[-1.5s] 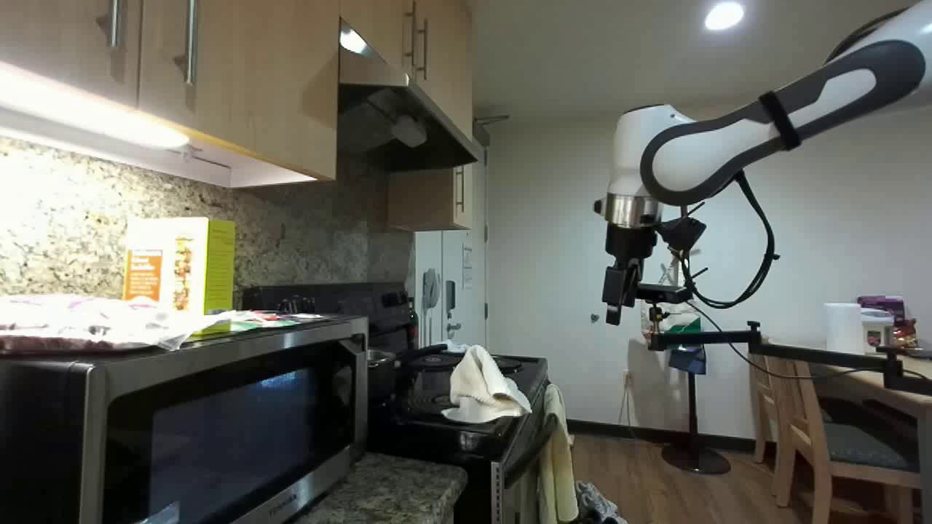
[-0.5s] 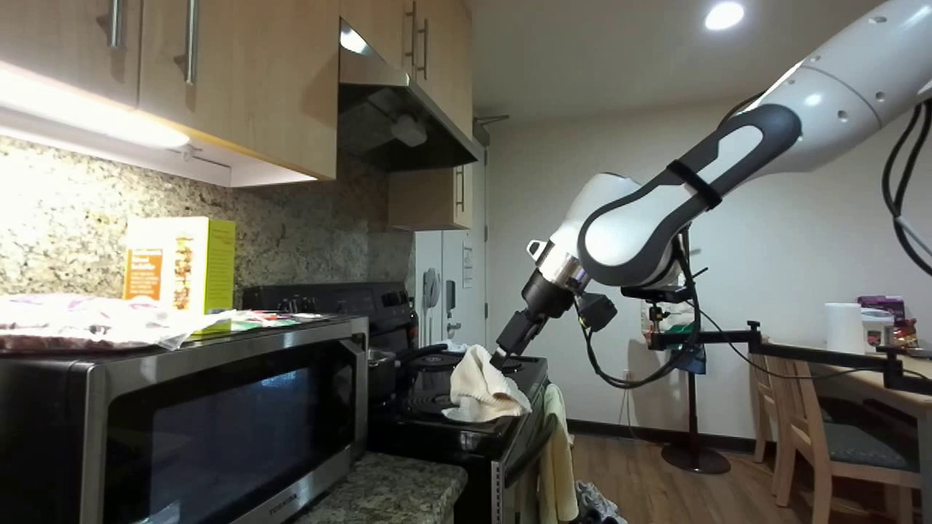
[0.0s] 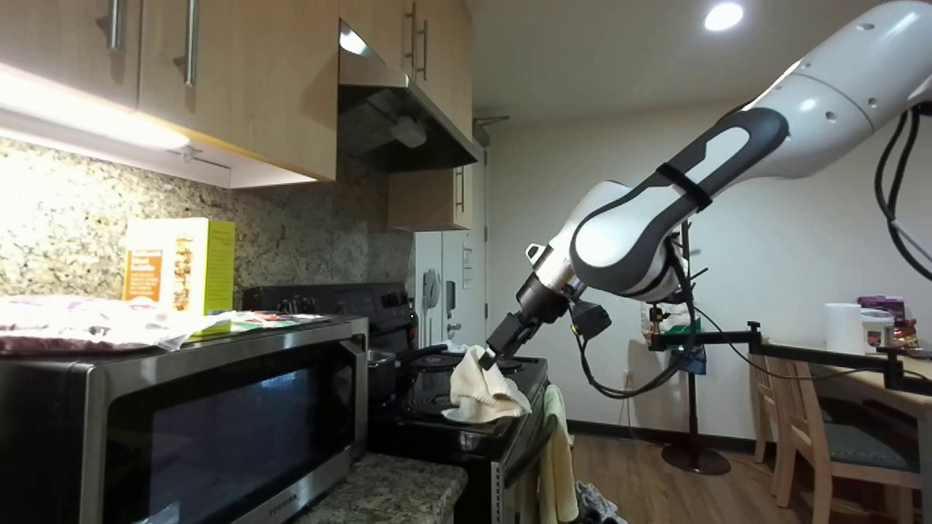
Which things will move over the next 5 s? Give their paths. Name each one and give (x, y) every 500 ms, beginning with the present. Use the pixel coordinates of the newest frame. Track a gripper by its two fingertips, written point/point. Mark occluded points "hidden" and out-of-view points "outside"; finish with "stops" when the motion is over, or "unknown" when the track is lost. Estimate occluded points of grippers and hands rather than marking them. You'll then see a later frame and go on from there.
gripper: (505, 357)/(484, 367) (433, 357)/(407, 368) (418, 341)/(393, 353) (408, 334)/(385, 349) (417, 340)/(394, 356) (413, 321)/(387, 331) (401, 310)/(377, 318) (401, 312)/(377, 320) (397, 321)/(371, 324) (370, 365)/(345, 370) (340, 366)/(314, 384)

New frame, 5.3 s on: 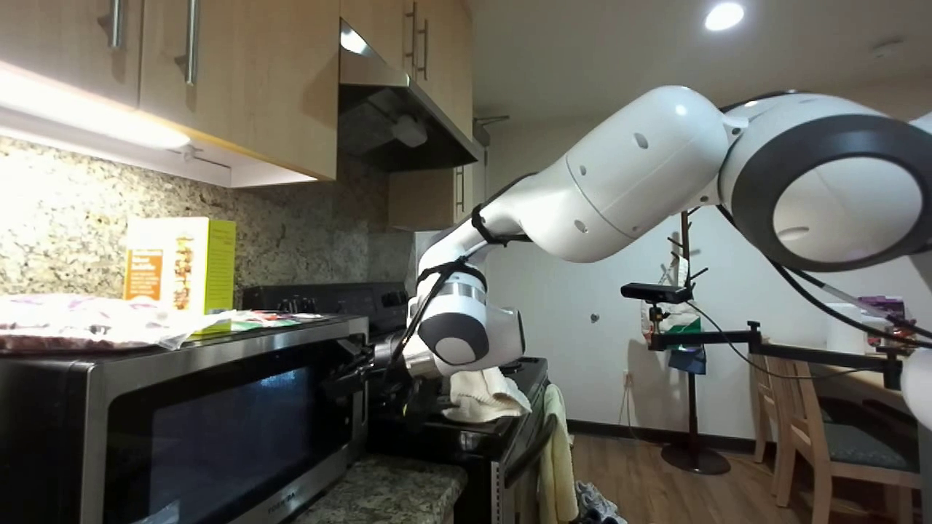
gripper: (337, 364)/(310, 386) (339, 366)/(311, 387) (347, 362)/(319, 381) (355, 346)/(329, 366) (346, 344)/(322, 367) (338, 342)/(315, 367) (340, 343)/(317, 367) (353, 341)/(331, 368) (356, 353)/(336, 377) (347, 361)/(326, 381) (380, 416)/(356, 441)

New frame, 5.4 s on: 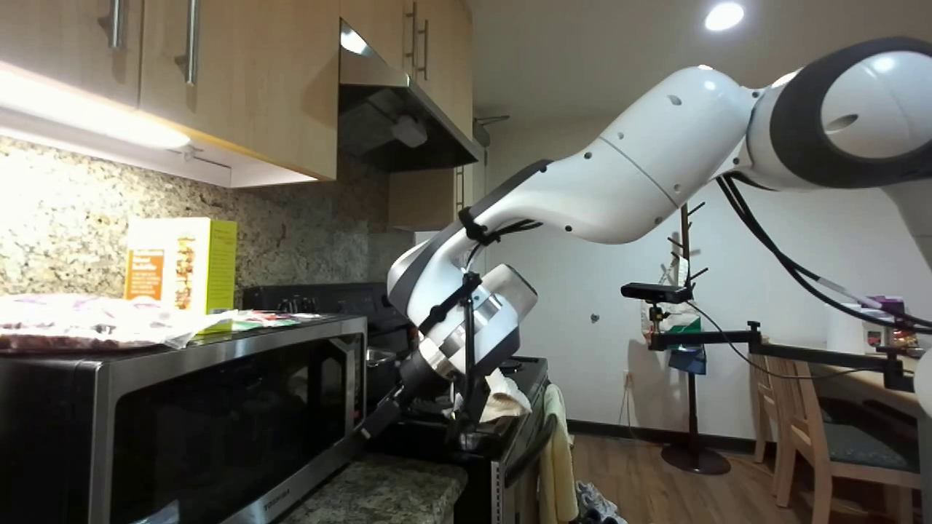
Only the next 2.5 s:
gripper: (381, 415)/(357, 441) (411, 448)/(390, 481) (467, 456)/(451, 494) (466, 457)/(449, 495) (454, 403)/(436, 438) (473, 361)/(461, 390)

